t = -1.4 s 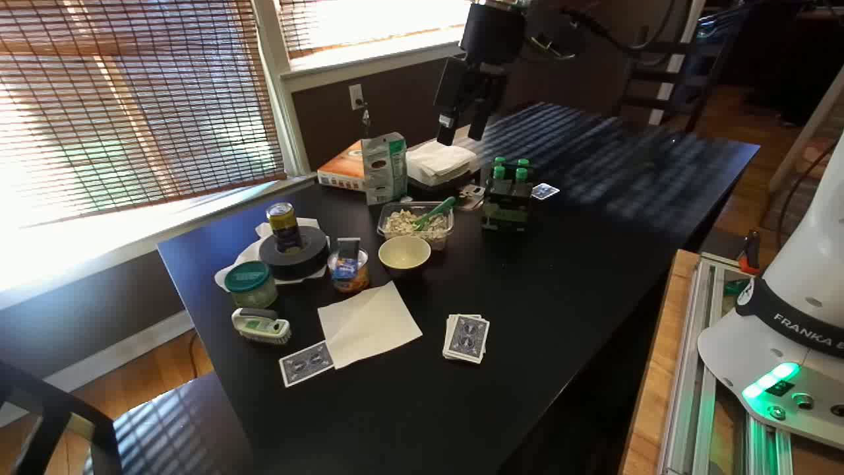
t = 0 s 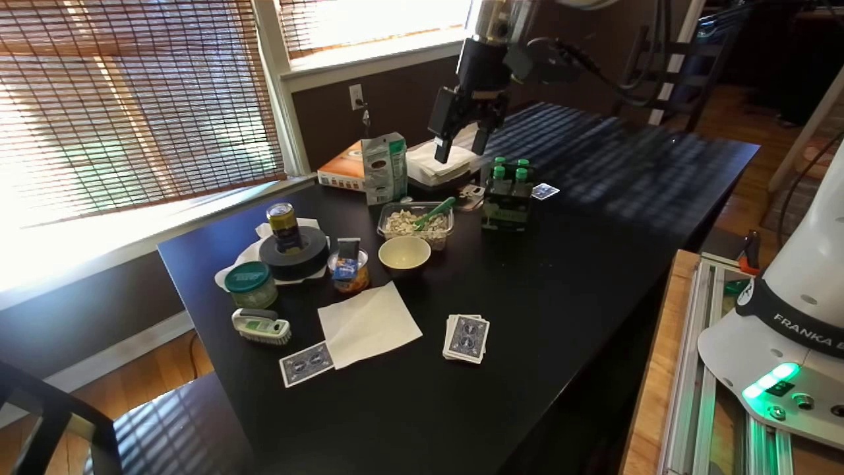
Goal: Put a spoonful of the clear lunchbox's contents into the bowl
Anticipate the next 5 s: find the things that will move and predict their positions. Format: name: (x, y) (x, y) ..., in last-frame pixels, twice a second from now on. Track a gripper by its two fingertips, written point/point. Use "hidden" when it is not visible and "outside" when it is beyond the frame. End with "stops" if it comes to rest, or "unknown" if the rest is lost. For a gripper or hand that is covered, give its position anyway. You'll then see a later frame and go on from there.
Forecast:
gripper: (475, 152)/(442, 159) (490, 179)/(455, 190) (480, 184)/(445, 194) (473, 186)/(439, 192) (470, 186)/(436, 192) (465, 185)/(432, 191) (444, 175)/(417, 179) (447, 184)/(425, 187) (446, 189)/(431, 191) (445, 199)/(433, 200) (449, 207)/(437, 210)

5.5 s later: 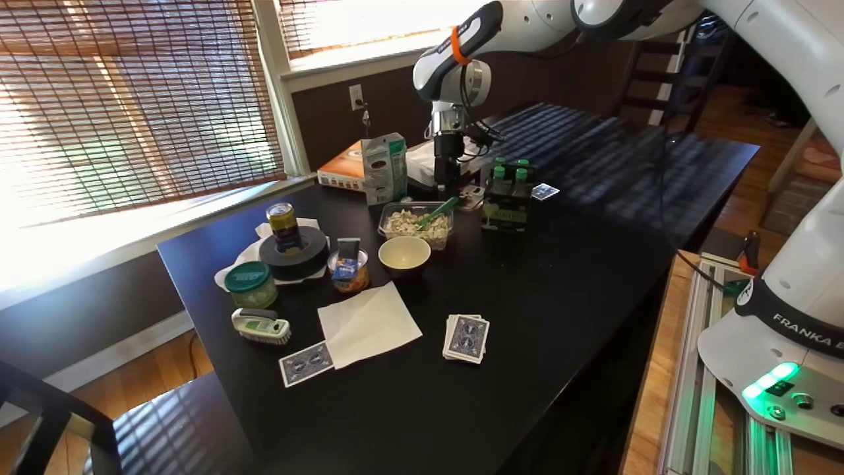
green spoon: (435, 214) (435, 214) (433, 215) (432, 215) (431, 215) (427, 214) (426, 205) (425, 199) (426, 191) (426, 195) (431, 205)

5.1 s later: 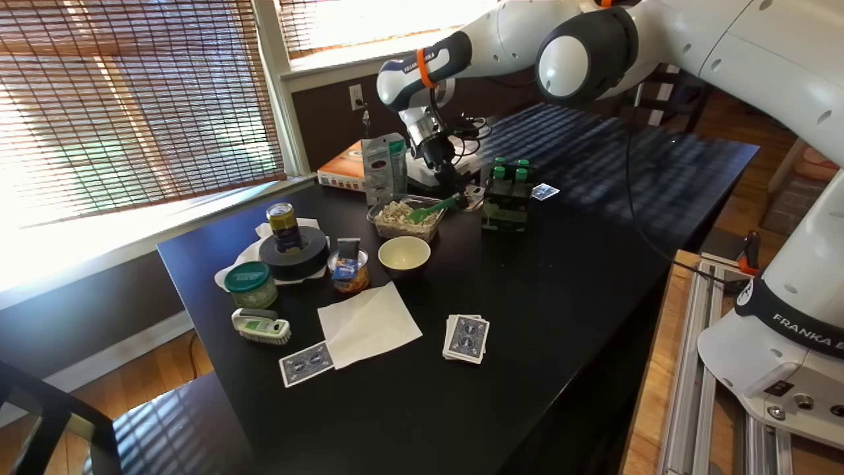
gripper: (468, 207)/(467, 207) (474, 208)/(472, 208) (468, 206)/(466, 206) (465, 205)/(461, 206) (464, 200)/(453, 202) (463, 185)/(436, 187) (460, 173)/(430, 165) (454, 189)/(430, 172) (456, 204)/(438, 185) (457, 206)/(440, 188) (454, 209)/(436, 195)

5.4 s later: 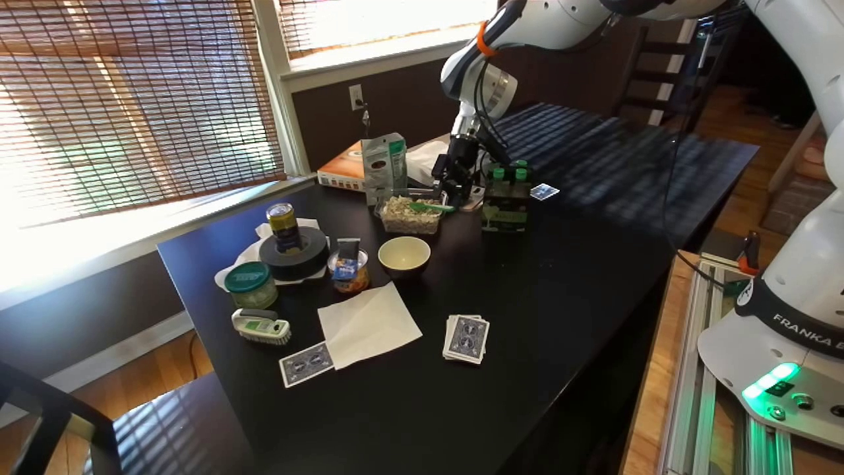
green spoon: (429, 207) (427, 207) (426, 206) (425, 204) (423, 192) (421, 179) (430, 189) (435, 198) (425, 201) (418, 202) (422, 213)
gripper: (457, 211)/(439, 199) (455, 215)/(439, 206) (450, 216)/(440, 212) (446, 214)/(444, 213) (442, 199)/(440, 198) (448, 181)/(447, 181) (456, 185)/(454, 185) (470, 191)/(468, 191) (446, 197)/(444, 198) (438, 201)/(436, 202) (449, 212)/(446, 212)

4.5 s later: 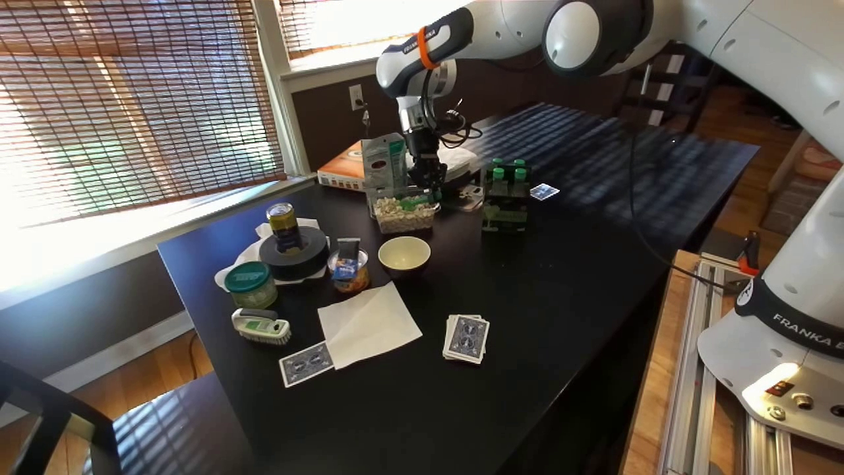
green spoon: (418, 202) (422, 214) (413, 219) (400, 219) (394, 219) (389, 219) (385, 218) (384, 211) (384, 203) (386, 192) (386, 163)
clear lunchbox with food: (404, 211) (402, 219) (393, 222) (387, 220) (382, 220) stops
gripper: (439, 202)/(436, 203) (449, 213)/(446, 213) (431, 220)/(428, 220) (415, 225)/(412, 225) (407, 227)/(403, 226) (398, 223)/(394, 221) (394, 220)/(391, 217) (398, 213)/(396, 210) (407, 210)/(405, 206) (413, 199)/(411, 195) (410, 171)/(408, 167)

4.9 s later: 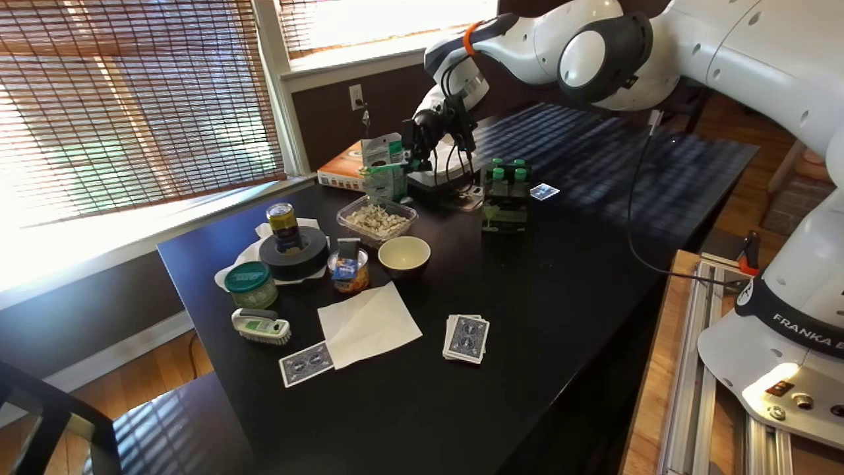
green spoon: (386, 166) (381, 143) (376, 129) (379, 128) (381, 118) (385, 101) (388, 93) (389, 94) (403, 108) (418, 123) (426, 140)
gripper: (410, 175)/(408, 171) (404, 144)/(401, 140) (399, 131)/(397, 127) (401, 132)/(398, 128) (407, 127)/(406, 122) (416, 102)/(415, 96) (420, 99)/(419, 93) (420, 99)/(419, 93) (426, 108)/(424, 102) (454, 127)/(453, 121) (471, 149)/(470, 143)

